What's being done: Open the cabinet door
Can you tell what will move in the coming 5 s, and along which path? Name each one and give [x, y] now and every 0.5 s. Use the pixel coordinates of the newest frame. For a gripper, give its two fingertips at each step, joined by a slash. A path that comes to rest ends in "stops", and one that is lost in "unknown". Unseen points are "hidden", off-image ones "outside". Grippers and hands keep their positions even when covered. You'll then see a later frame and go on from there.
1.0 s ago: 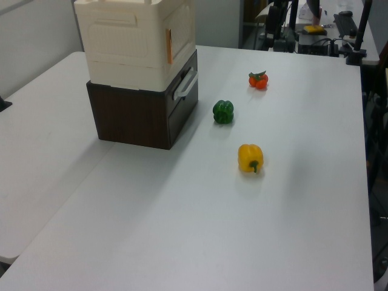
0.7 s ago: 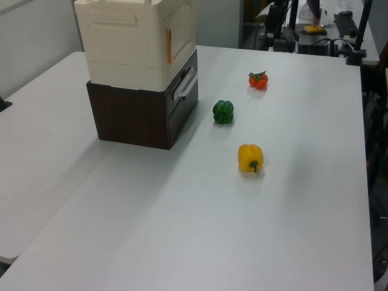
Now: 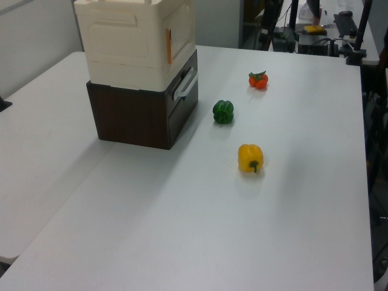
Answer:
cream cabinet door with orange handle: [178, 34] [178, 34] [178, 34] [178, 34] [178, 34] [178, 34] [179, 34] [186, 36] [206, 34] [225, 26] [230, 18]
black robot gripper: [262, 43]/[260, 41] [231, 33]/[230, 30] [200, 41]/[199, 38] [179, 52]/[179, 48] [171, 51]/[172, 47] [168, 50]/[169, 46] [169, 50]/[170, 47] [186, 50]/[187, 47] [221, 49]/[221, 45] [258, 50]/[257, 46] [284, 38]/[282, 35]

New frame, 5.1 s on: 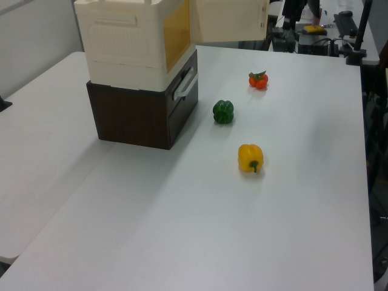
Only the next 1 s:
black robot gripper: [286, 36]/[284, 34] [277, 39]/[274, 36] [272, 45]/[269, 42]

